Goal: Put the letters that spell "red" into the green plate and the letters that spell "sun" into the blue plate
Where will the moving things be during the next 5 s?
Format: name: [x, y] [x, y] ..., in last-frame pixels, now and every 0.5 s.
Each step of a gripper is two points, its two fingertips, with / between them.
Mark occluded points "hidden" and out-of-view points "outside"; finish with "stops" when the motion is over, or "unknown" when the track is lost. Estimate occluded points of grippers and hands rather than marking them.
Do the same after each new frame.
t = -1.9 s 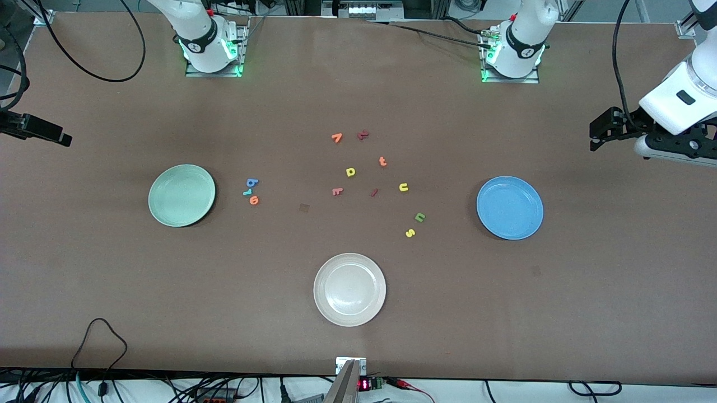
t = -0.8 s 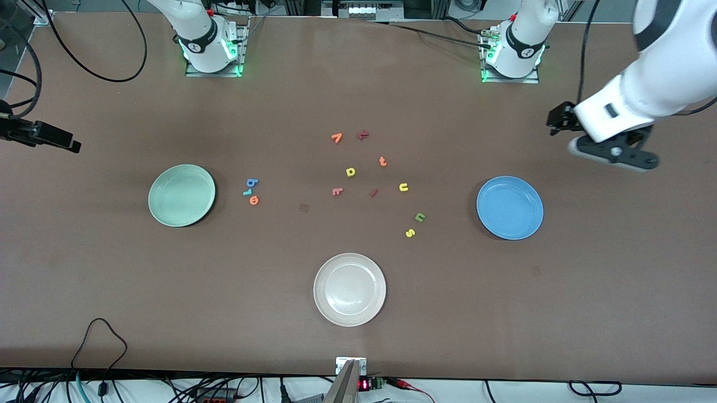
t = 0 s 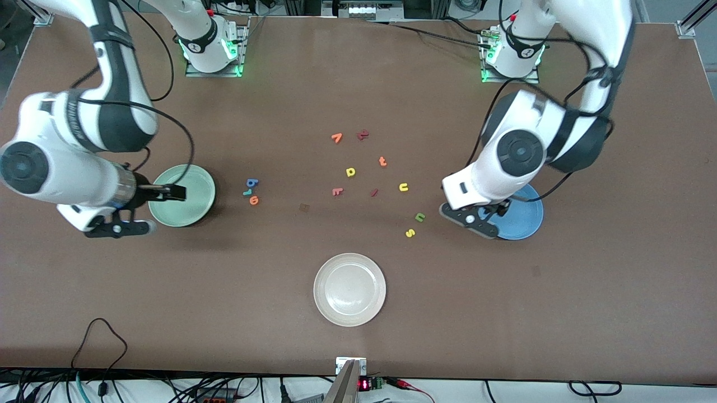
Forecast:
yellow letter s: [410, 233] [410, 233] [410, 233] [410, 233] [410, 233] [418, 234] hidden hidden hidden hidden [499, 208]
robot's left gripper: [451, 195]/[483, 210] [406, 211]/[432, 228] [398, 220]/[421, 237] [401, 225]/[419, 239] [406, 230]/[412, 235] [420, 230]/[426, 234] [494, 214]/[502, 217] [515, 201]/[523, 203] [504, 204]/[511, 206] [477, 205]/[502, 216] [428, 214]/[456, 229]
robot's right gripper: [147, 199]/[182, 197] [200, 215]/[232, 210] [232, 215]/[261, 210] [240, 211]/[264, 207] [241, 205]/[263, 201] [244, 204]/[264, 200] [246, 203]/[264, 200] [251, 203]/[261, 201] [250, 205]/[259, 203] [181, 205]/[191, 204] [182, 198]/[191, 197]

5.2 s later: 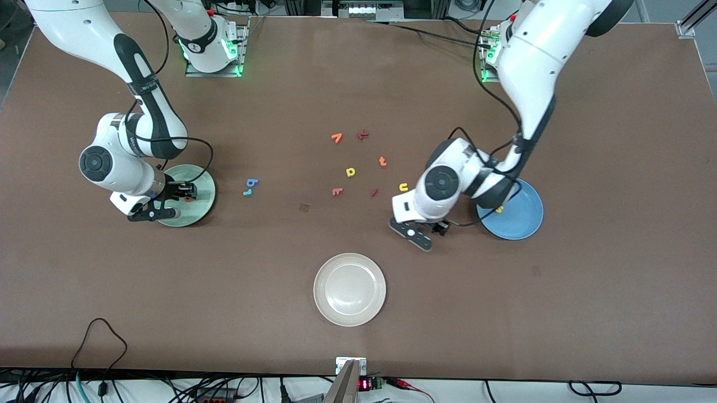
robot's left gripper: [408, 214]/[432, 230] [405, 212]/[424, 226] [410, 213]/[423, 223] [427, 220]/[435, 224] [502, 207]/[511, 210] [508, 202]/[516, 204] [493, 195]/[519, 204] [439, 186]/[470, 190] [393, 186]/[422, 185] [395, 187]/[417, 186] [398, 187]/[412, 187]
robot's right gripper: [180, 199]/[195, 197] [169, 199]/[198, 195] [217, 193]/[246, 190] [228, 197]/[251, 195] [235, 197]/[257, 195] [239, 196]/[258, 195] [241, 196]/[257, 195] [246, 196]/[254, 195] [238, 198]/[247, 197] [174, 200]/[184, 199] [168, 201]/[189, 199]

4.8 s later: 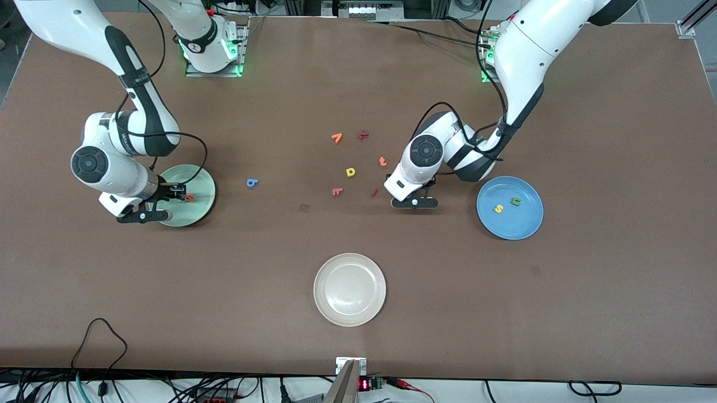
blue letter d: [252, 182] [252, 182] [252, 182] [252, 182] [252, 182] [252, 182] [252, 182] [252, 182] [252, 182] hidden [175, 195]
robot's left gripper: [397, 187]/[415, 187] [401, 187]/[409, 187] [411, 185]/[420, 185] [452, 192]/[461, 191] [507, 199]/[516, 199] [507, 208]/[516, 208] [501, 206]/[526, 207] [501, 193]/[537, 196] [512, 174]/[552, 176] [551, 155]/[594, 162] [568, 150]/[614, 155]
robot's right gripper: [171, 199]/[184, 198] [157, 202]/[187, 200] [175, 194]/[207, 194] [218, 183]/[248, 185] [234, 182]/[262, 184] [239, 181]/[267, 182] [245, 181]/[264, 182] [247, 181]/[262, 182] [250, 182]/[260, 182] [233, 184]/[245, 184] [172, 191]/[184, 190]

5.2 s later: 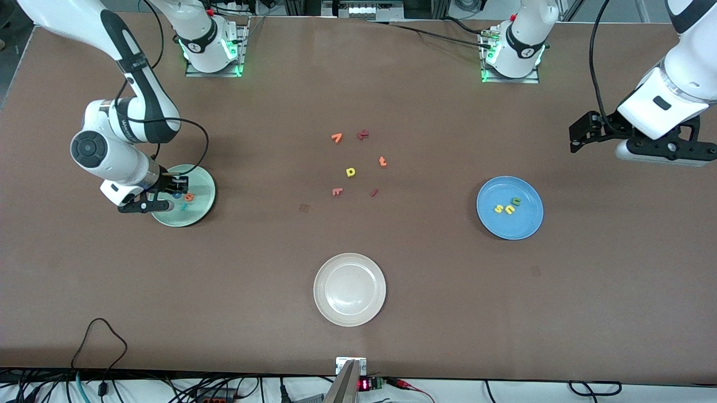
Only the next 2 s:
robot's right gripper: [175, 193]/[186, 192] [159, 196]/[185, 194] [96, 182]/[134, 182] [28, 144]/[71, 148] [27, 140]/[69, 144]

